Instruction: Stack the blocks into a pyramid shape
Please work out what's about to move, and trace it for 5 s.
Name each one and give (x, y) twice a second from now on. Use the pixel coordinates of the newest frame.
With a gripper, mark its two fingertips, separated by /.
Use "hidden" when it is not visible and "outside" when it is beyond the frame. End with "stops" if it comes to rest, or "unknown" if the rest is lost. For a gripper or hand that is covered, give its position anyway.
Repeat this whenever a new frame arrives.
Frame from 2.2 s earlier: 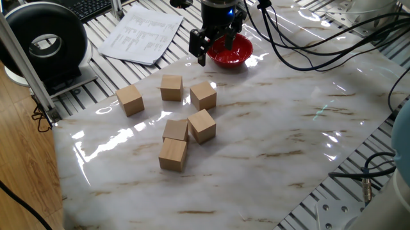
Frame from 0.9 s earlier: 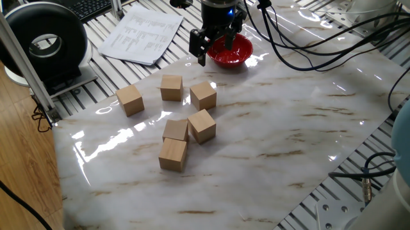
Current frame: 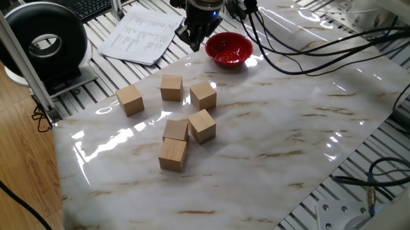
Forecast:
gripper: (193, 50)/(194, 50) (197, 46)/(197, 46) (204, 60)/(205, 60) (208, 67)/(209, 67) (207, 69)/(208, 69) (199, 71)/(200, 70) (195, 69)/(195, 69) (195, 68)/(196, 68) (196, 67)/(196, 67) (191, 66)/(192, 66) (184, 64)/(185, 64)

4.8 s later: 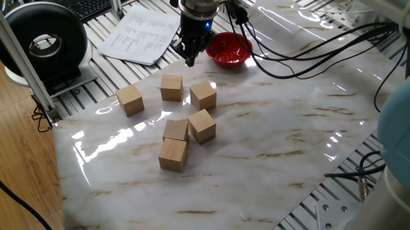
gripper: (188, 65)/(188, 65) (183, 62)/(183, 62) (183, 59)/(184, 58) (183, 58)/(184, 57) (180, 53)/(180, 53) (183, 60)/(184, 60) (197, 73)/(198, 72) (197, 74)/(197, 74) (192, 76)/(192, 76) (189, 77)/(189, 76) (187, 70)/(188, 70)

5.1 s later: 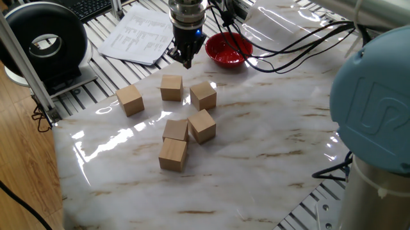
gripper: (186, 68)/(186, 68) (187, 65)/(188, 65) (187, 65)/(187, 65) (188, 76)/(189, 76) (200, 84)/(201, 84) (202, 81)/(202, 81) (201, 79)/(201, 79) (199, 78)/(200, 78) (201, 81)/(202, 81) (202, 85)/(203, 84) (202, 84)/(214, 75)

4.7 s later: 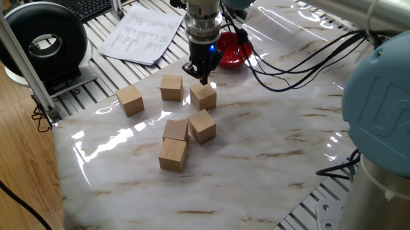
gripper: (201, 85)/(206, 82) (202, 84)/(218, 70) (195, 87)/(214, 72) (194, 88)/(211, 76) (193, 89)/(210, 78) (189, 90)/(207, 79) (185, 91)/(204, 81) (188, 88)/(207, 80) (193, 88)/(213, 79) (191, 90)/(210, 82) (190, 91)/(209, 83)

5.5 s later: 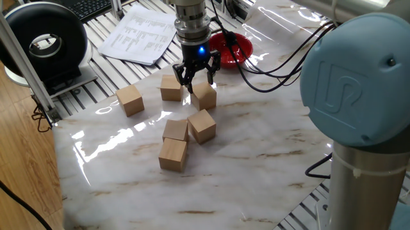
wooden cube block: (203, 96) (203, 96) (203, 96) (203, 96) (203, 96) (203, 96) (203, 96) (200, 95) (198, 93) (202, 91) (206, 85)
gripper: (191, 92)/(210, 84) (191, 93)/(213, 83) (191, 94)/(212, 85) (191, 94)/(211, 85) (192, 95)/(212, 87) (192, 97)/(212, 89) (192, 98)/(207, 92) (196, 95)/(200, 94) (195, 91)/(198, 90) (200, 89)/(203, 88) (204, 82)/(205, 82)

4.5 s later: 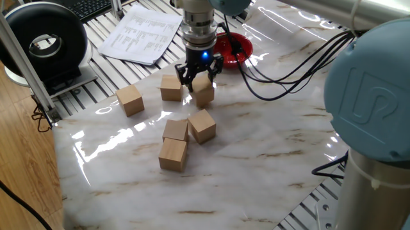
wooden cube block: (202, 91) (206, 85) (207, 82) (214, 80) (221, 78) (225, 80) (229, 81) stops
gripper: (198, 90)/(202, 89) (204, 84)/(205, 84) (205, 82)/(205, 81) (210, 79)/(210, 79) (219, 77)/(219, 77) (220, 78)/(220, 78) (225, 80)/(225, 80) (230, 81)/(230, 81) stops

